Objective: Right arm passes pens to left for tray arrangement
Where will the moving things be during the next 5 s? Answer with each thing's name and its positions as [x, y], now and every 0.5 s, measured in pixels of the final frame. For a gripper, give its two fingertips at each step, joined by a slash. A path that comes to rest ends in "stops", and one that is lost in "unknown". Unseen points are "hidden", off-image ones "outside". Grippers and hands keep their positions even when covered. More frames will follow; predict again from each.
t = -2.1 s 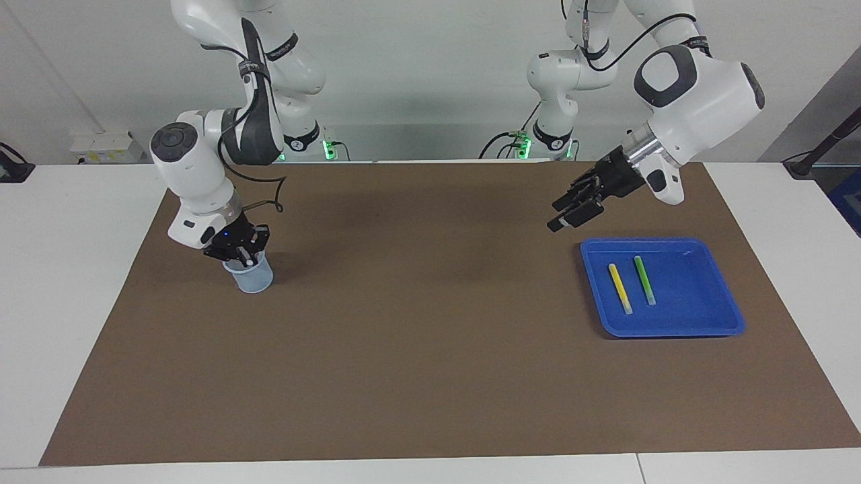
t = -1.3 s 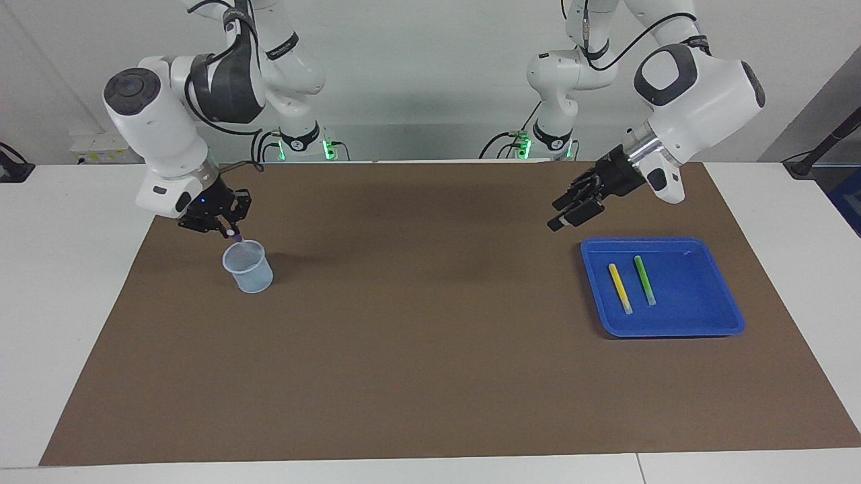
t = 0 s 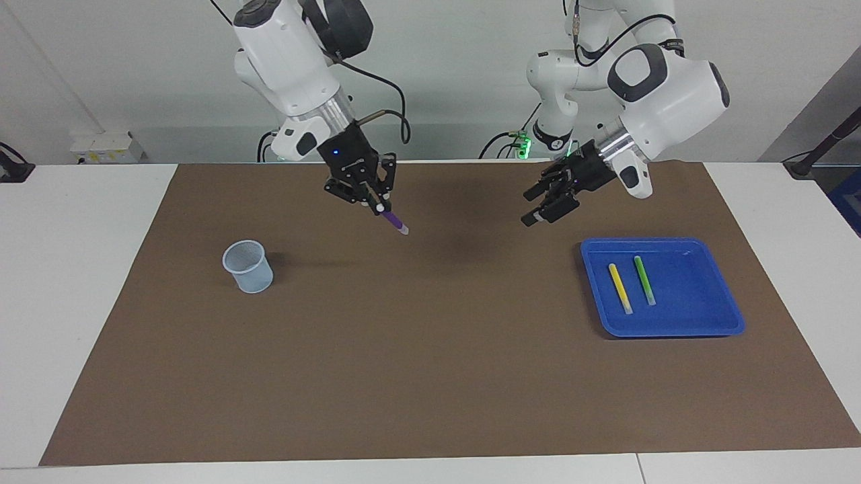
purple pen: [386, 214] [452, 208] [488, 203] [488, 204] [490, 206] [491, 204] [493, 203] [509, 199] [565, 193] [620, 191] [664, 197]
robot's left gripper: [526, 222]/[527, 199] [509, 217]/[504, 190] [489, 224]/[478, 195] [491, 218]/[482, 197] [489, 215]/[483, 202] [491, 214]/[488, 208] [489, 210]/[486, 205] [505, 206]/[504, 200] [558, 194]/[560, 191] [615, 191]/[620, 189] [660, 192]/[667, 191]
robot's right gripper: [382, 212]/[391, 209] [444, 205]/[452, 202] [477, 198]/[484, 196] [475, 199]/[483, 197] [475, 200]/[482, 198] [476, 199]/[483, 197] [471, 201]/[484, 198] [441, 198]/[479, 191] [382, 193]/[423, 186] [341, 194]/[384, 189] [295, 208]/[338, 200]

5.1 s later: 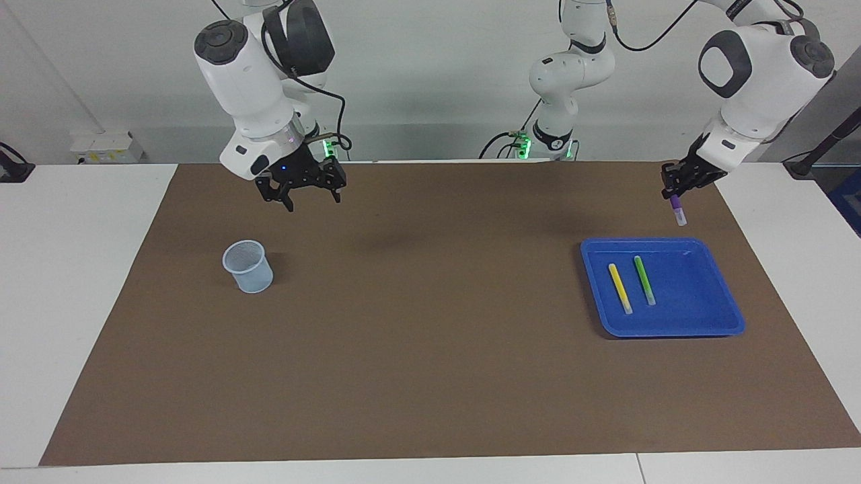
purple pen: [674, 199] [685, 232] [684, 254] [680, 270] [679, 277] stops
robot's left gripper: [668, 196]/[675, 196] [679, 227]/[687, 227] [678, 248]/[685, 247] [675, 266]/[682, 265] [675, 274]/[682, 274] [674, 276]/[681, 276] [665, 275]/[697, 274] [675, 274]/[713, 273] [676, 266]/[718, 263] [664, 242]/[709, 241] [663, 204]/[711, 204]
robot's right gripper: [294, 208]/[337, 200] [279, 207]/[324, 200] [257, 203]/[305, 198] [248, 210]/[297, 206] [233, 212]/[282, 209] [235, 209]/[284, 207] [227, 207]/[276, 205] stops

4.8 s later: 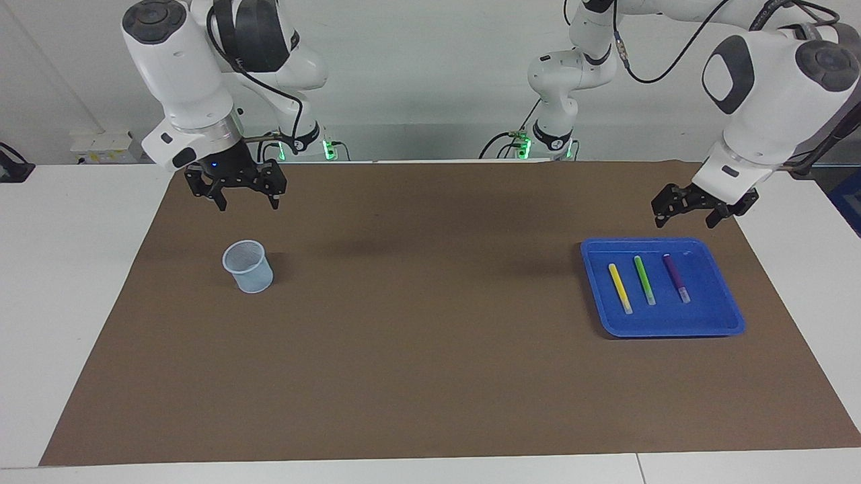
robot's left gripper: [662, 223]/[709, 223] [661, 176]/[710, 176] [644, 171]/[694, 172] [642, 168]/[687, 171] [644, 169]/[689, 171] [647, 170]/[693, 171] [650, 171]/[697, 172] [666, 172]/[712, 171] [657, 190]/[701, 189] [657, 182]/[701, 181] [656, 180]/[701, 179]

